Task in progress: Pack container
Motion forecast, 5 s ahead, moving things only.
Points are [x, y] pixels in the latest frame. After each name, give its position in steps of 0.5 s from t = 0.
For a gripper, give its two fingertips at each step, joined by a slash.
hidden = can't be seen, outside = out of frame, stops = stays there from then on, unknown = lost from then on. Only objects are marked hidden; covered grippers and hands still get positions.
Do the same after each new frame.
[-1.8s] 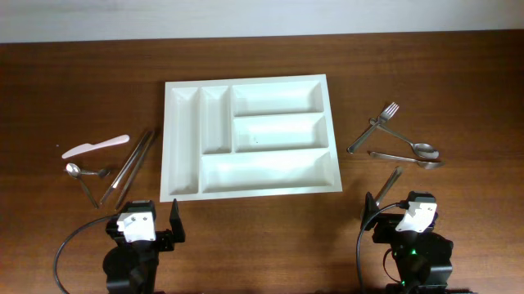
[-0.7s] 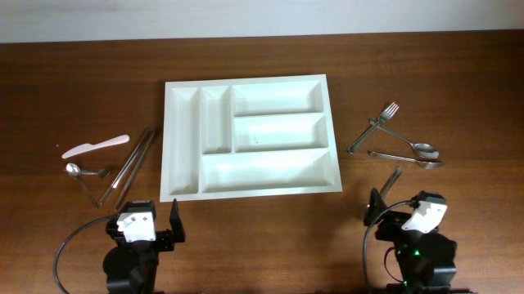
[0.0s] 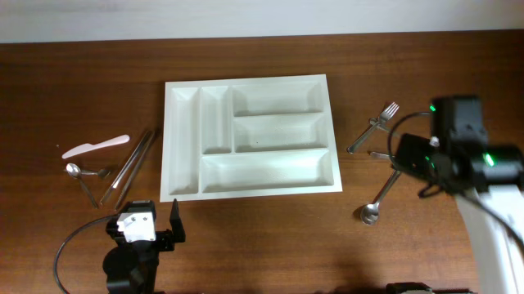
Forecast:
metal fork: [407, 160] [407, 160] [407, 160] [407, 160] [407, 161] [406, 166] [406, 173] [407, 178] [414, 160] [407, 144] [337, 131]
robot's right gripper: [406, 154]/[455, 169] [382, 140]/[417, 163] [421, 136]/[439, 169] [417, 158]/[434, 188] [417, 154]/[433, 183] [412, 164]/[428, 190] [417, 173]/[422, 182] [419, 177]/[420, 178] [424, 170]/[424, 170] [405, 124]/[405, 124] [324, 105]/[325, 105]

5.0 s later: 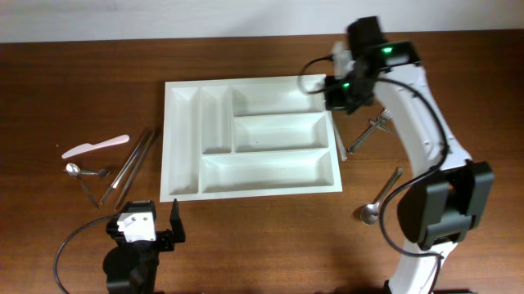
metal fork: [337, 131] [308, 121] [288, 132] [281, 137] [277, 139] stops
robot's right gripper: [324, 105]/[325, 105] [285, 116]/[285, 116] [274, 132]/[274, 132] [261, 145]/[264, 117] [282, 73]/[313, 55] [383, 79]/[413, 92] [418, 121]/[436, 148] [422, 132]/[438, 159] [427, 126]/[443, 152] [437, 130]/[456, 156] [430, 142]/[449, 167]

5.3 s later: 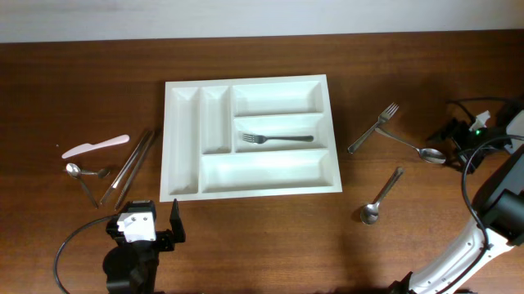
large metal spoon: [413, 146] [394, 136] [388, 132] [388, 132] [374, 127] [374, 127] [373, 125] [370, 120] [368, 114] [387, 113] [398, 105]
metal fork: [373, 127] [373, 127] [373, 127] [373, 127] [371, 127] [371, 127] [369, 127] [367, 122] [365, 117] [383, 115] [391, 108]
robot's right gripper: [427, 140]/[444, 162] [413, 139]/[421, 147] [416, 142]/[418, 144] [404, 134]/[418, 144] [377, 141]/[394, 147] [383, 152]/[402, 158] [384, 144]/[400, 148] [380, 138]/[386, 139] [378, 137]/[378, 137] [393, 137]/[393, 137] [408, 128]/[408, 128]

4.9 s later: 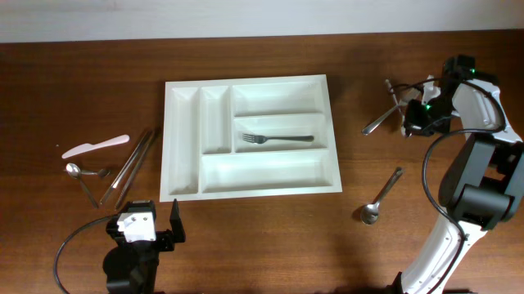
large metal spoon: [397, 109] [394, 94] [389, 80] [385, 65] [324, 76] [283, 86] [277, 96] [279, 103] stops
metal fork: [392, 110] [383, 102] [372, 94] [361, 87] [361, 87] [361, 87] hidden hidden hidden [361, 87] [361, 87]
robot's right gripper: [407, 131]/[407, 131] [411, 126]/[411, 126] [422, 88]/[422, 88] [399, 88]/[399, 88] [327, 100]/[328, 100] [312, 85]/[312, 85] [302, 97]/[304, 95] [294, 102]/[312, 82] [352, 61]/[385, 60] [361, 72]/[391, 75] [352, 87]/[380, 89]

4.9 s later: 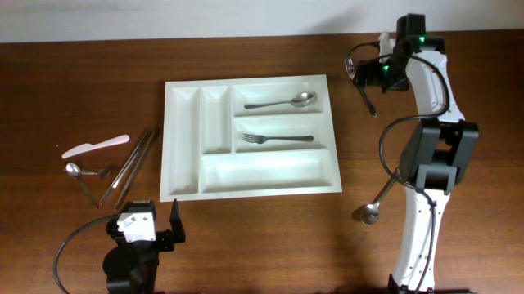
metal fork: [361, 87] [361, 87] [362, 87] [366, 88] [369, 90] [369, 82] [356, 68] [308, 79] [280, 89] [278, 87] [288, 91]
robot's right gripper: [353, 84]/[382, 86] [354, 90]/[376, 92] [355, 93]/[374, 92] [365, 95]/[368, 95] [367, 100]/[367, 100] [368, 86]/[369, 86] [356, 75]/[356, 75] [308, 76]/[308, 76] [280, 96]/[280, 95] [279, 99]/[279, 99] [299, 78]/[299, 78]

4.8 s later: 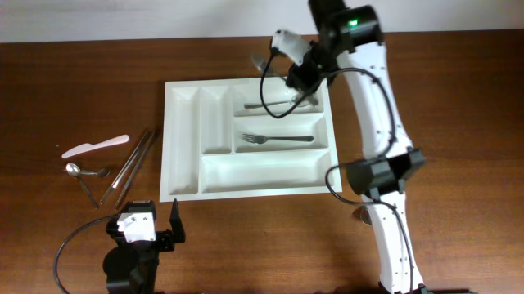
metal fork: [284, 79] [295, 110] [289, 123] [282, 132] [278, 136] stops
robot's right gripper: [288, 84]/[288, 83] [302, 113]/[302, 113] [296, 129]/[296, 129] [285, 128]/[285, 128] [286, 155]/[283, 128] [285, 120]/[303, 99] [346, 90]/[385, 80] [365, 92]/[406, 84] [377, 153]/[413, 170] [366, 185]/[389, 210] [358, 201]/[379, 226]

